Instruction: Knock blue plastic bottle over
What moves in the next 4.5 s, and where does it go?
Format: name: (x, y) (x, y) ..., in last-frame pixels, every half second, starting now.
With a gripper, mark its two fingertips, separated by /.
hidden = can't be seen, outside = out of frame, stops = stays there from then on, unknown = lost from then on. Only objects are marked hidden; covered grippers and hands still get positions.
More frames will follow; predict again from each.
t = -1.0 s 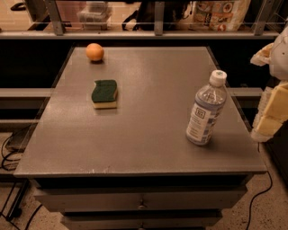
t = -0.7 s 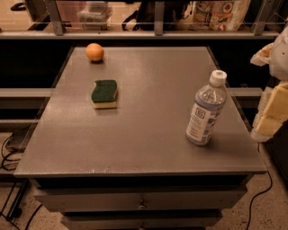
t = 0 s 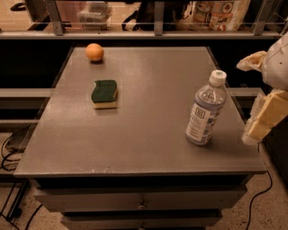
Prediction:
clear plastic bottle with white cap: (206, 110) (206, 110) (205, 110) (199, 108) (187, 104) (181, 98) (181, 93) (181, 93) (180, 96) (166, 101)
robot gripper: (238, 66)/(247, 141) (218, 73)/(227, 141) (197, 80)/(206, 138) (184, 86)/(188, 124) (171, 89)/(173, 115) (163, 86)/(166, 113) (163, 84)/(167, 110) (161, 85)/(167, 110) (160, 87)/(166, 114) (157, 64)/(174, 127)

